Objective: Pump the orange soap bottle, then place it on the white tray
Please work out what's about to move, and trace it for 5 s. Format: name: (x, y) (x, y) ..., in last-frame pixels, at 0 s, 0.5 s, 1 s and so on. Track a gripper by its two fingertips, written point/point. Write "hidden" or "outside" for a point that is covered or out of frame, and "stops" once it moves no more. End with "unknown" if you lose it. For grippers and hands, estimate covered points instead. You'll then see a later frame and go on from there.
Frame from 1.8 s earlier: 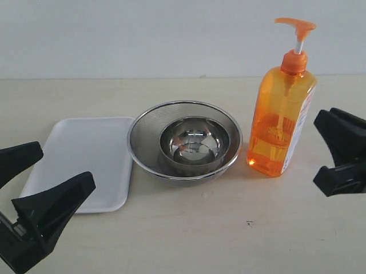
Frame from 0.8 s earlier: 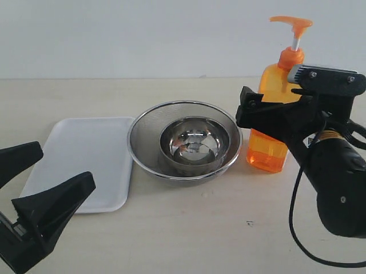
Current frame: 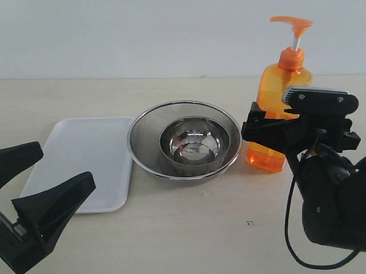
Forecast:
orange soap pump bottle: (279, 107) (282, 106) (285, 104) (284, 103) (281, 103) (275, 105) (273, 111) (272, 115) (270, 116) (267, 116) (266, 116)
robot's left gripper: (42, 149)/(91, 177) (42, 149)/(91, 177) (42, 149)/(91, 177) (42, 149)/(91, 177) (42, 149)/(91, 177) (42, 149)/(91, 177) (42, 148)/(91, 178) (42, 148)/(91, 179) (40, 144)/(89, 174) (34, 135)/(85, 164) (34, 135)/(85, 164)
robot's right gripper: (254, 107)/(314, 111) (247, 93)/(305, 97) (260, 91)/(318, 97) (264, 91)/(304, 93) (256, 96)/(293, 87) (247, 103)/(283, 88) (253, 110)/(287, 91) (251, 115)/(283, 93) (252, 118)/(281, 94) (245, 118)/(274, 93) (243, 117)/(273, 93)

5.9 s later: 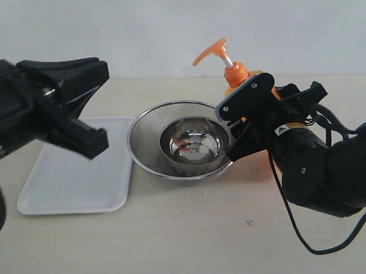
robot's left gripper: (103, 63)/(106, 64) (114, 30)/(116, 31) (147, 47)/(148, 48) (177, 56)/(178, 57) (191, 55)/(192, 56) (194, 58)/(194, 59) (201, 21)/(202, 22) (214, 21)/(216, 22) (213, 28)/(214, 28) (225, 36)/(227, 36) (223, 40)/(225, 40)
robot's right gripper: (240, 116)/(270, 92) (234, 116)/(263, 92) (233, 116)/(263, 92) (231, 115)/(261, 91) (231, 115)/(261, 91) (231, 115)/(261, 91) (240, 116)/(270, 91) stops

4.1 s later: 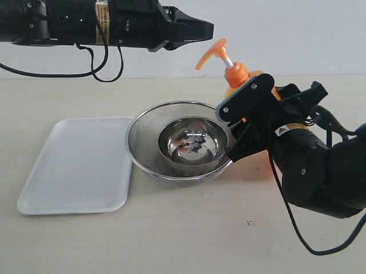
orange soap pump bottle: (265, 115) (265, 115) (265, 115) (267, 116) (269, 117) (272, 118) (272, 118) (276, 120) (270, 118) stops
robot's left gripper: (214, 30)/(216, 30) (225, 37)/(226, 38) (223, 40)/(225, 41) (223, 48)/(225, 48) (223, 51)/(225, 51) (229, 52)/(231, 52) (229, 52)/(231, 53) (230, 63)/(231, 64) (229, 60)/(230, 60) (213, 24)/(215, 25) (213, 45)/(215, 45)
robot's right gripper: (242, 115)/(272, 91) (241, 115)/(271, 91) (241, 115)/(271, 91) (243, 116)/(273, 92) (245, 117)/(274, 92) (246, 116)/(276, 92) (246, 116)/(276, 92) (248, 118)/(278, 94) (248, 118)/(277, 94) (238, 113)/(267, 88) (238, 113)/(267, 88)

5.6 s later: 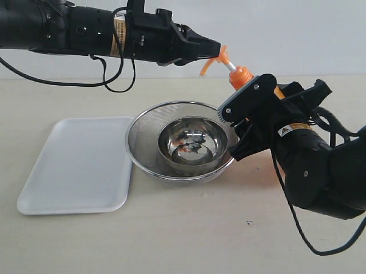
orange soap pump bottle: (269, 116) (273, 119) (276, 122) (275, 119) (271, 114) (279, 109) (276, 108) (269, 108) stops
robot's left gripper: (221, 53)/(223, 54) (222, 66)/(223, 66) (221, 69)/(223, 69) (221, 69)/(223, 69) (175, 7)/(176, 7) outside (36, 72)/(37, 73) (24, 165)/(25, 168) stops
robot's right gripper: (243, 113)/(273, 89) (245, 116)/(275, 91) (245, 118)/(275, 93) (245, 116)/(275, 92) (246, 106)/(279, 85) (260, 95)/(299, 85) (254, 95)/(293, 91) (250, 102)/(289, 98) stops

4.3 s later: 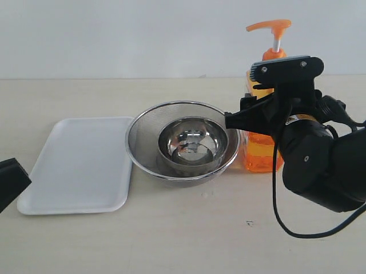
robot's left gripper: (22, 166)/(23, 169) (22, 166)/(23, 169) (24, 169)/(25, 172) (23, 169)/(25, 171) outside outside outside outside stops

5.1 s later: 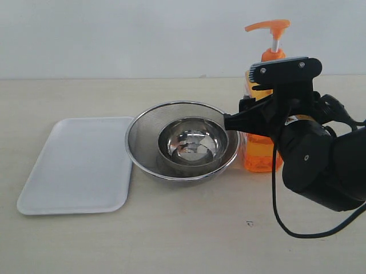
orange soap pump bottle: (268, 107) (267, 108) (267, 109) (268, 109) (268, 109) (268, 109) (268, 109) (270, 109) (271, 109) (272, 102) (276, 69)
robot's right gripper: (247, 104)/(285, 99) (247, 104)/(285, 100) (234, 126)/(291, 124) (239, 118)/(297, 119) (241, 117)/(298, 117) (239, 107)/(296, 107) (241, 100)/(300, 100) (251, 99)/(288, 99) (251, 100)/(288, 99) (251, 99)/(289, 97) (260, 61)/(304, 58)

